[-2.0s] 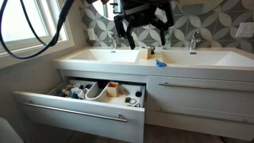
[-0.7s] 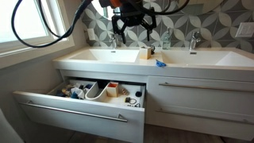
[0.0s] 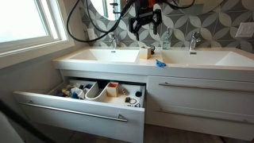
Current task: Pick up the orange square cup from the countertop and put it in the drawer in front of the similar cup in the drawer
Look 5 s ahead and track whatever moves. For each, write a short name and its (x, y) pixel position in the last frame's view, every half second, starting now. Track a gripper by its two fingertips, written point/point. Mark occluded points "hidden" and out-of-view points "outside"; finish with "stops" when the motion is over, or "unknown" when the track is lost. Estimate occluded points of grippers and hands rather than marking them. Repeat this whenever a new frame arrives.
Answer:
gripper: (155, 35)/(139, 40) (147, 35)/(134, 39) (147, 35)/(134, 39) (145, 35)/(133, 40) (148, 38)/(139, 43) (147, 43)/(140, 48) (146, 46)/(140, 51) (146, 48)/(141, 53) (146, 49)/(141, 54) (145, 53)/(142, 55) (144, 53)/(144, 53)

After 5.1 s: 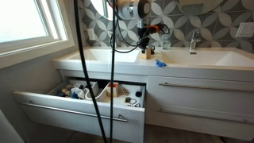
orange square cup: (145, 53) (144, 52) (137, 48) (124, 48) (110, 51) (106, 50) (104, 56) (100, 76) (103, 86) (104, 89) (104, 91)
gripper: (144, 53)/(144, 53) (144, 53)/(143, 53) (138, 47)/(137, 47) (123, 47)/(123, 48) (108, 51)/(107, 52) (105, 49)/(104, 49) (102, 56)/(102, 56) (98, 76)/(98, 77) (102, 87)/(101, 87) (103, 89)/(102, 89) (103, 92)/(103, 93)

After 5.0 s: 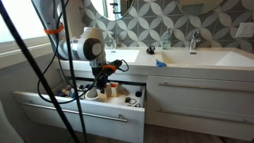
orange square cup: (104, 91) (107, 95) (109, 95) stops
gripper: (103, 92)/(103, 93) (106, 96)/(106, 96) (109, 97)/(109, 97) (108, 97)/(108, 98) (109, 96)/(108, 98) (112, 92)/(109, 98) (113, 86)/(109, 96) (112, 80)/(107, 89) (107, 79)/(99, 88) (106, 78)/(94, 85) (111, 81)/(99, 88)

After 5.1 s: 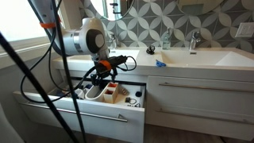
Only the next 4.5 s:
gripper: (113, 82)/(101, 89) (114, 90)/(108, 93) (112, 98)/(112, 98) (115, 99)/(115, 99) (115, 98)/(115, 98) (115, 98)/(115, 98) (119, 100)/(118, 100) (120, 91)/(117, 93) (113, 77)/(103, 79) (116, 64)/(100, 67)

